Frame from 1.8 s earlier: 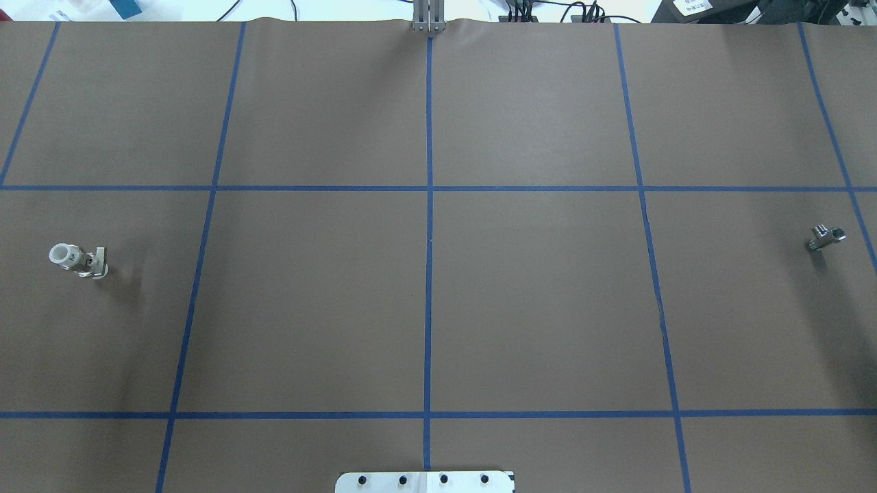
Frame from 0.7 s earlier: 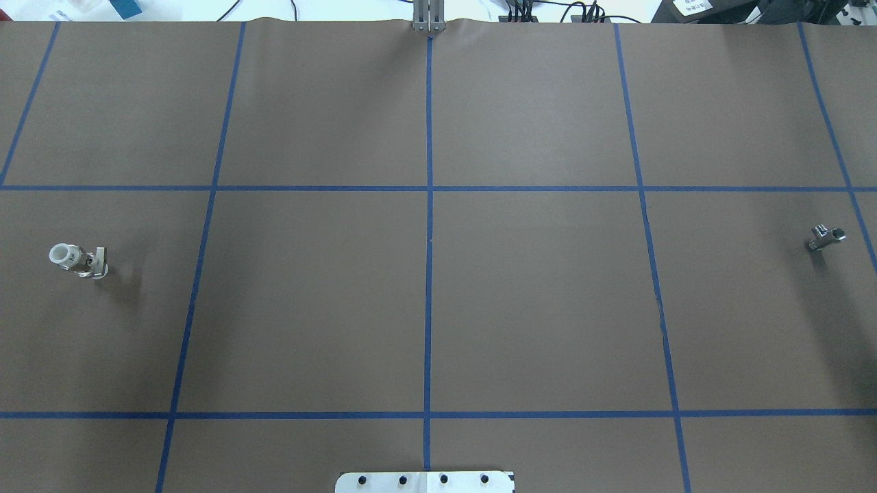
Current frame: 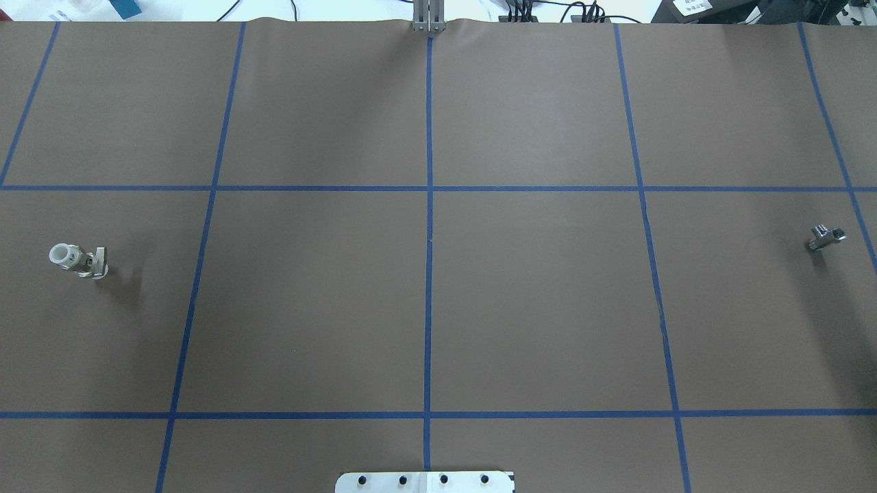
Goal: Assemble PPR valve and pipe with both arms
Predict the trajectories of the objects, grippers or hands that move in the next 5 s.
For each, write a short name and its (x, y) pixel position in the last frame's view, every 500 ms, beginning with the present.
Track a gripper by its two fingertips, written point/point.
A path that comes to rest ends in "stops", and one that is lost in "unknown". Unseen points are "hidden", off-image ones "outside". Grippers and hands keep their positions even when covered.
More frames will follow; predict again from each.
white PPR valve with handle: (79, 260) (79, 260) (79, 260) (79, 260) (79, 260) (79, 260) (79, 260) (79, 260) (79, 257) (142, 217) (245, 187)
robot's left gripper: outside outside/(24, 199) (23, 216)/(77, 220) (34, 226)/(87, 231) (40, 238)/(92, 244) (39, 250)/(88, 256) (48, 256)/(89, 260) (60, 258)/(86, 261) (60, 258)/(85, 260) (108, 217)/(136, 219) (249, 155)/(277, 156)

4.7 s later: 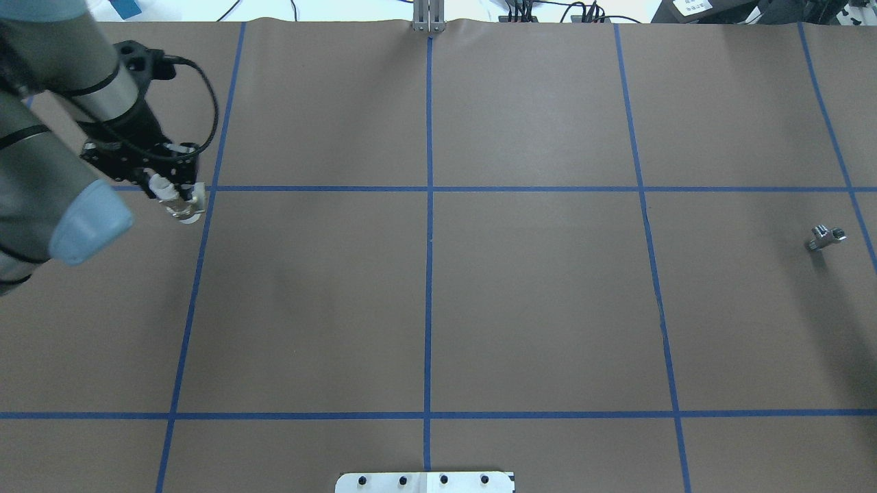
white PPR valve with handle: (177, 196) (289, 182) (401, 167) (437, 190) (434, 200) stops
robot's left gripper: (156, 194)/(185, 195) (307, 140)/(333, 141) (392, 151)/(417, 151) (418, 190)/(442, 191) (417, 198)/(441, 199) (415, 199)/(439, 200) (402, 198)/(447, 199) (401, 185)/(451, 185) (348, 141)/(405, 139) (307, 135)/(365, 134) (305, 135)/(363, 134)
robot's right gripper: outside outside outside outside outside outside outside outside outside (866, 220)/outside (835, 230)/(876, 213)

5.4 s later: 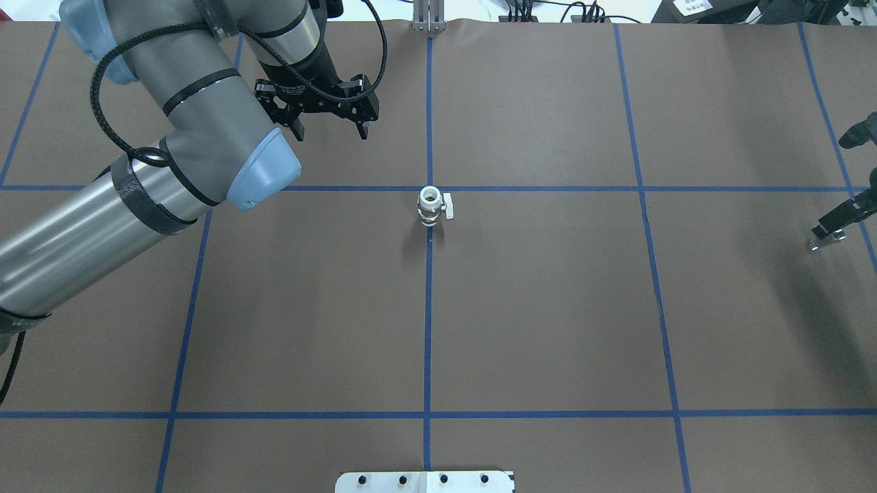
small chrome pipe fitting: (825, 237) (825, 237) (825, 237) (825, 237) (825, 237) (825, 237) (825, 237) (823, 234) (802, 190) (708, 155) (595, 142)
robot's left gripper: (305, 135)/(362, 134) (305, 136)/(363, 134) (305, 136)/(363, 134) (305, 137)/(363, 135) (305, 137)/(363, 136) (306, 137)/(363, 136) (306, 138)/(363, 136) (306, 137)/(363, 136) (277, 144)/(334, 146) (155, 143)/(210, 155) (92, 154)/(148, 167)
robot's right gripper: (817, 235)/(855, 217) (813, 241)/(847, 225) (813, 241)/(839, 229) (813, 240)/(834, 230) (815, 242)/(835, 233) (819, 243)/(834, 236) (820, 244)/(834, 238) (819, 240)/(830, 235) (804, 201)/(816, 198) (709, 133)/(725, 133) (581, 146)/(598, 148)

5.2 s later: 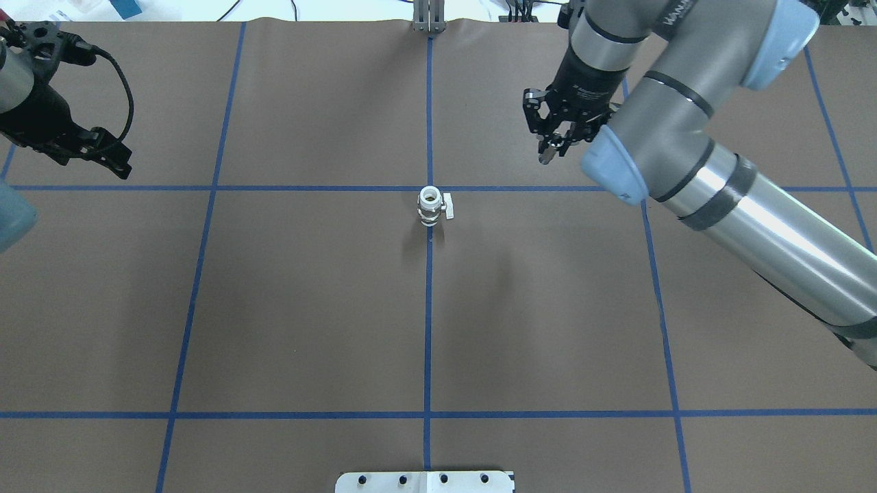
small chrome pipe fitting: (548, 151) (466, 156) hidden hidden hidden hidden hidden hidden hidden hidden hidden
robot's left gripper: (72, 160)/(128, 173) (53, 175)/(108, 187) (48, 180)/(103, 191) stops
robot's right gripper: (542, 150)/(559, 153) (463, 162)/(479, 165) (426, 176)/(443, 179) (422, 177)/(439, 179) (422, 176)/(439, 178) (422, 177)/(438, 179) (419, 185)/(435, 186) (419, 187)/(435, 189) (421, 189)/(437, 190) stops

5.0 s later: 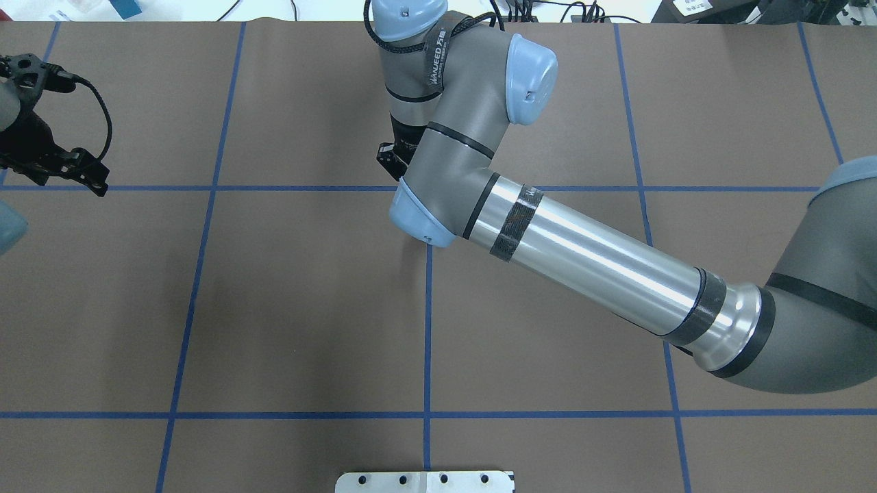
robot's left gripper: (47, 181)/(102, 191) (46, 181)/(102, 192) (47, 181)/(102, 191) (47, 180)/(103, 191) (48, 180)/(103, 190) (39, 173)/(95, 184) outside/(40, 182) outside outside outside outside
robot's right gripper: (420, 194)/(436, 196) (420, 195)/(436, 196) (420, 194)/(436, 195) (419, 193)/(437, 195) (401, 187)/(449, 192) (395, 165)/(452, 172) (539, 138)/(600, 136) (742, 146)/(799, 130) (876, 161)/outside outside outside

